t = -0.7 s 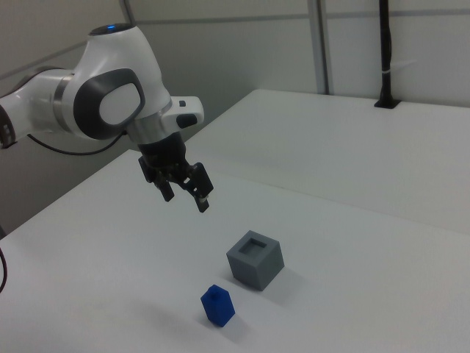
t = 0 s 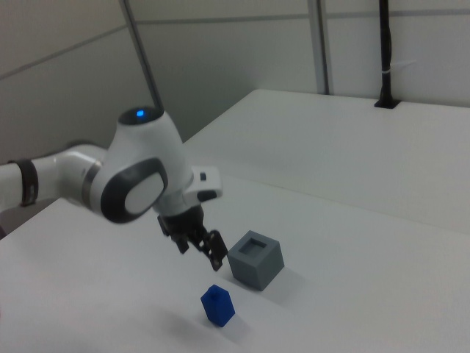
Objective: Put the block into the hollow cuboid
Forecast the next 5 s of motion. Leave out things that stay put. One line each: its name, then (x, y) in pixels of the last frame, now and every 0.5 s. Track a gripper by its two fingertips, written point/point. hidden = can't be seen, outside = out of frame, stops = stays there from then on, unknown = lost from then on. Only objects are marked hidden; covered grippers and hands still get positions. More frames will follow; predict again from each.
blue block: (218, 306) (218, 306) (217, 304) (213, 294) (225, 272) (246, 244) (253, 236) (250, 239) (250, 242) stops
gripper: (218, 266)/(188, 251) (222, 299)/(190, 286) (228, 309)/(197, 297) (222, 303)/(207, 295) (229, 245)/(213, 237) (260, 232)/(244, 226) (257, 230)/(241, 224) (256, 237)/(241, 230) (256, 241)/(240, 234) (243, 223)/(213, 211) (198, 223)/(168, 210)

